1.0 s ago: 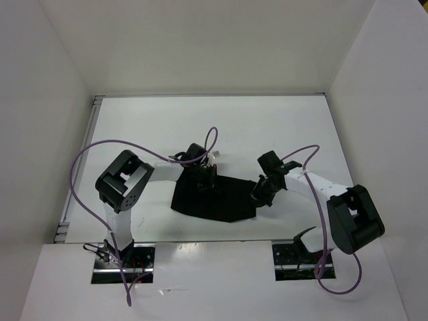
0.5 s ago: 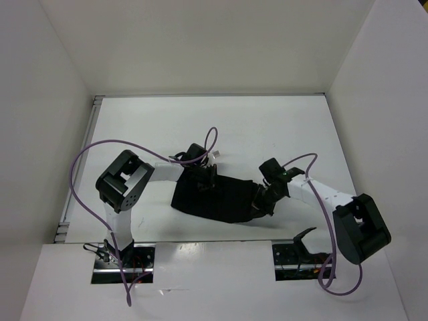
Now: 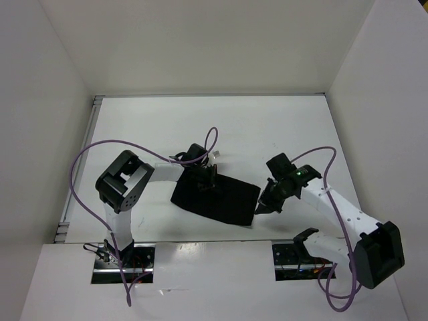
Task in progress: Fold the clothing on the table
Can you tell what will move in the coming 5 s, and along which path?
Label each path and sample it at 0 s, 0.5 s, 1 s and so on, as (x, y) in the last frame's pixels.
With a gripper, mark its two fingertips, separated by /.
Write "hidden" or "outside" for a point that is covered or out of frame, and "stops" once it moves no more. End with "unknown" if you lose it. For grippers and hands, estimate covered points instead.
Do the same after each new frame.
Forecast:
black garment: (215, 198) (215, 198) (210, 183) (209, 172) stops
robot's left gripper: (223, 195)/(223, 195) (222, 194)/(222, 194) (216, 181)/(216, 181) (210, 157)/(210, 157) (207, 148)/(207, 148) (206, 170)/(206, 170) (204, 185)/(204, 185) (206, 193)/(206, 193) (209, 181)/(209, 181) (206, 186)/(206, 186) (213, 187)/(213, 187)
robot's right gripper: (256, 213)/(256, 213) (250, 212)/(250, 212) (245, 197)/(245, 197) (244, 167)/(255, 171) (245, 173)/(254, 175) (241, 172)/(241, 172) (241, 172)/(241, 172) (240, 172)/(240, 172) (241, 172)/(241, 172) (241, 170)/(241, 170) (232, 162)/(232, 162)

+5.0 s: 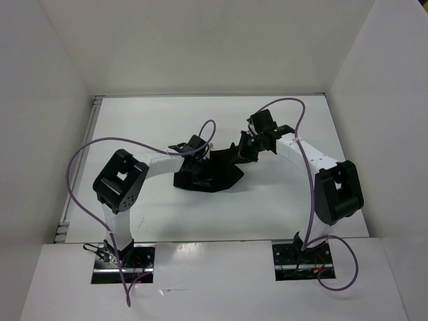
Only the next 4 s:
black garment: (208, 171) (205, 170) (202, 170) (199, 171) (195, 171) (194, 171) stops
robot's left gripper: (214, 187)/(214, 187) (186, 157)/(190, 156) (169, 172)/(172, 171) (171, 175)/(174, 174) (172, 176)/(175, 175) (172, 176)/(175, 175) (164, 172)/(168, 170) (182, 159)/(183, 158) (182, 178)/(182, 178)
robot's right gripper: (231, 162)/(231, 162) (229, 161)/(229, 161) (224, 152)/(224, 152) (207, 158)/(207, 158) (188, 161)/(188, 161) (183, 168)/(183, 168) (171, 165)/(175, 167) (213, 147)/(213, 147) (234, 154)/(234, 154)

